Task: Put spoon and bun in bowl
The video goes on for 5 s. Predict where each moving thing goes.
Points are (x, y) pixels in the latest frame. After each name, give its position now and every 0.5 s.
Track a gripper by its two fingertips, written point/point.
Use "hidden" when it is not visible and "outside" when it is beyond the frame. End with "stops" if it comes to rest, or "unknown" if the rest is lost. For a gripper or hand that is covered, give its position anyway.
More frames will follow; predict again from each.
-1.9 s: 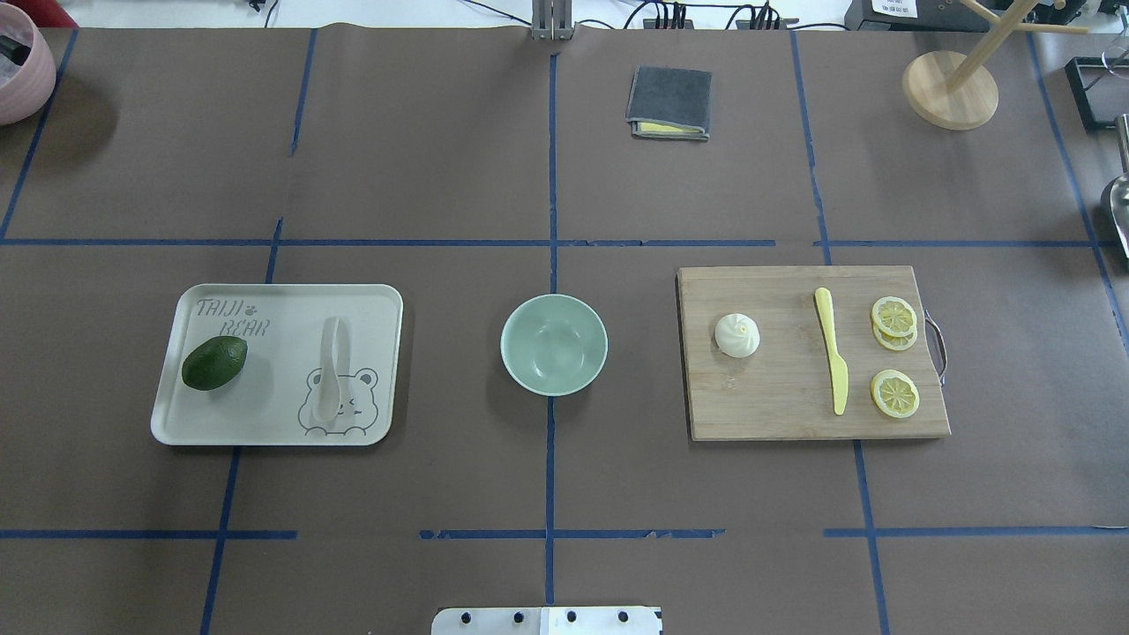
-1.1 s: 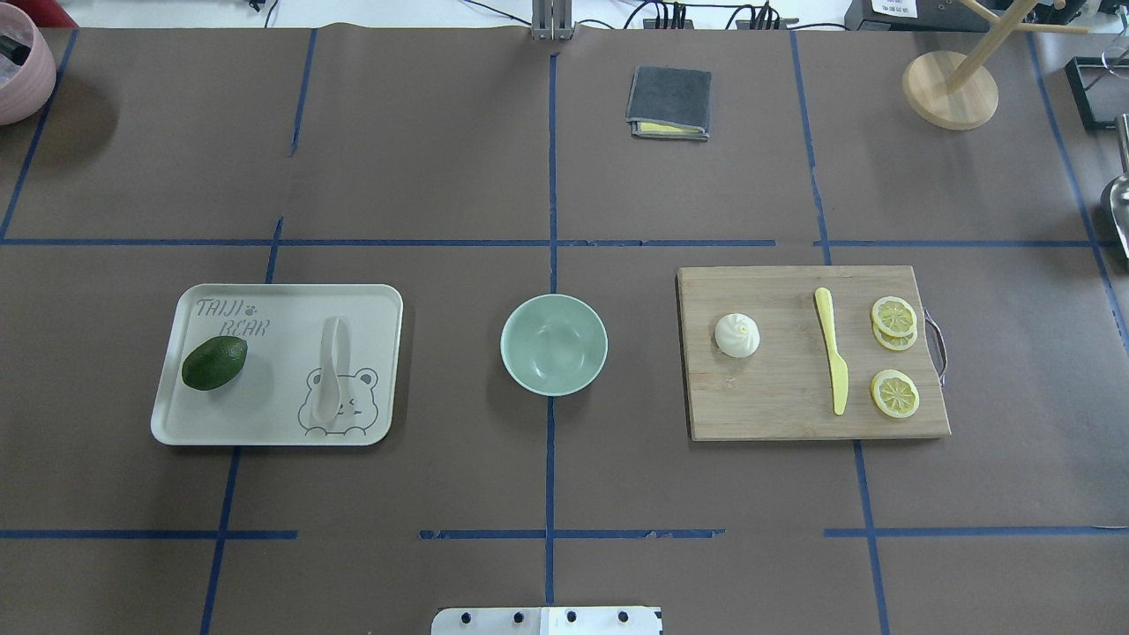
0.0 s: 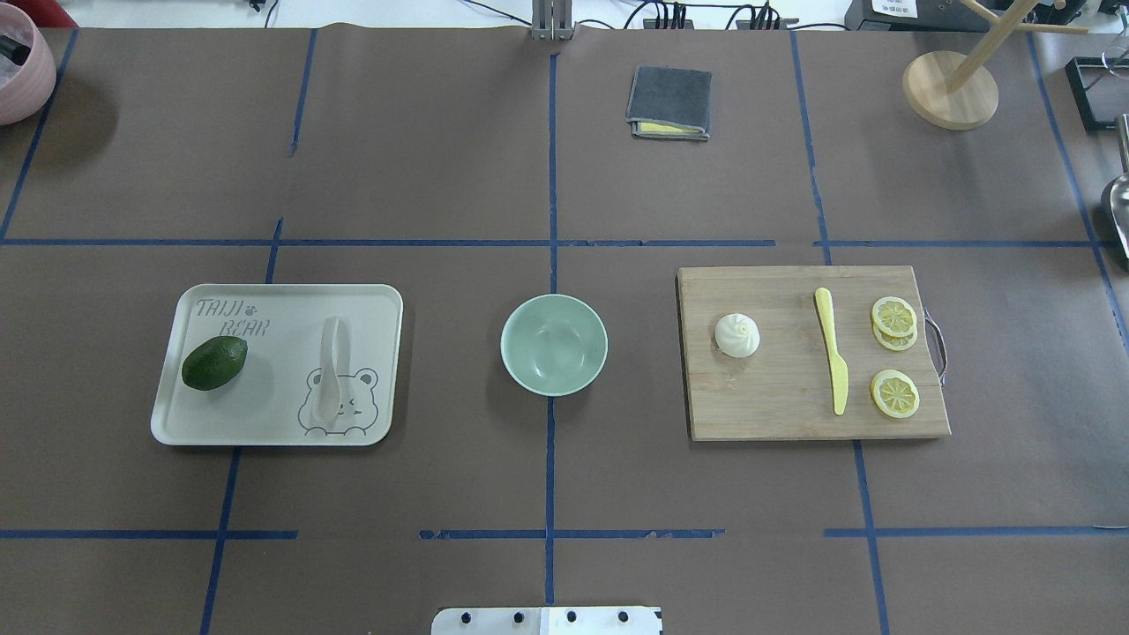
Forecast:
white ceramic spoon: (330, 374) (330, 374) (330, 374) (330, 374) (330, 374) (330, 374) (330, 374) (336, 370) (375, 357) (428, 345) (517, 336)
robot's left gripper: outside outside (138, 226)/(188, 250) (251, 277)/(317, 287) (296, 324)/(355, 325) (309, 349)/(366, 349) (309, 355)/(360, 355) (329, 355)/(346, 355) (351, 345)/(355, 345) (422, 314)/(426, 312) (503, 305)/(507, 303)

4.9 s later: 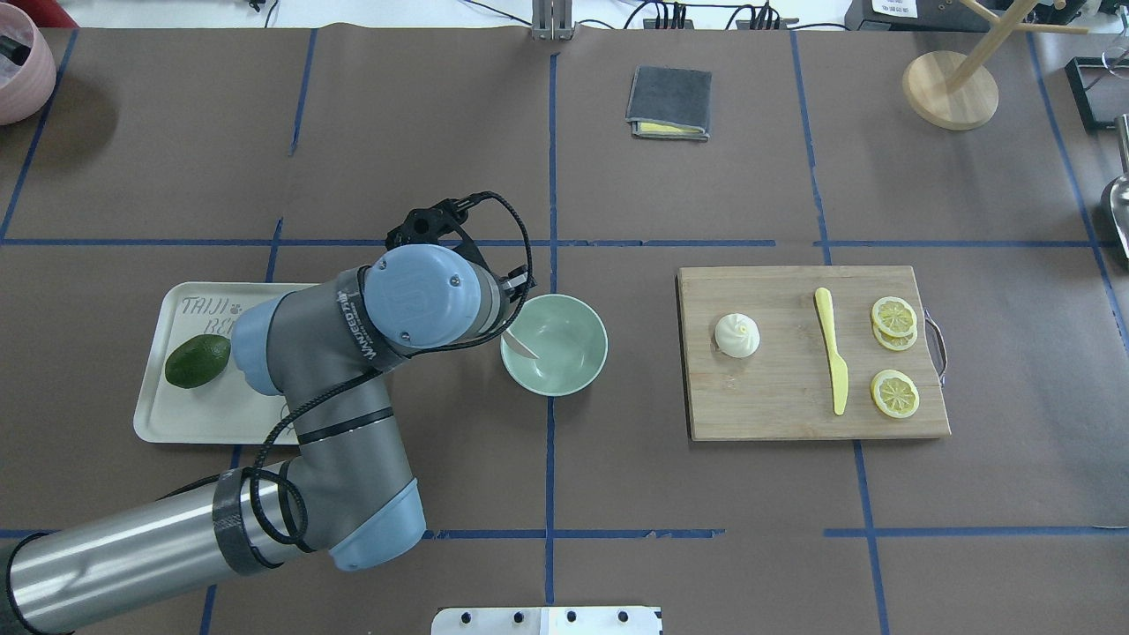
white ceramic spoon: (512, 335) (542, 340) stops
white steamed bun: (736, 335) (736, 335) (736, 335) (736, 335) (736, 335) (736, 335) (736, 335) (736, 335) (736, 335) (734, 339) (692, 334)
robot's left gripper: (494, 305)/(498, 303) (528, 313)/(532, 311) (486, 317)/(540, 302) (361, 224)/(435, 236) (105, 101)/(170, 146) outside outside outside stops
robot's right gripper: outside outside outside (1120, 189)/outside (1013, 185)/(1071, 171) (863, 202)/(929, 186) (778, 247)/(849, 231) (721, 304)/(780, 289) (711, 320)/(763, 307) (706, 343)/(746, 333) (699, 337)/(709, 335)

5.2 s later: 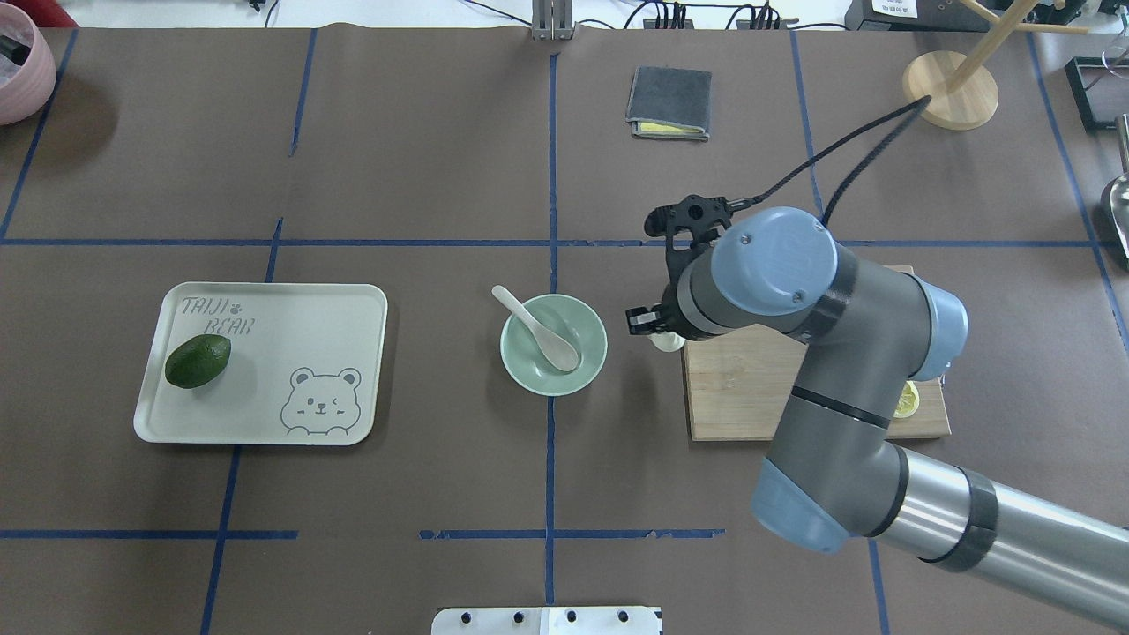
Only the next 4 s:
white steamed bun: (669, 330) (568, 330) (556, 353) stops
robot's right gripper: (659, 325)/(669, 323) (557, 316)/(571, 315) (552, 318)/(616, 310) (707, 203)/(782, 184) (1019, 131)/(1091, 100) outside outside stops

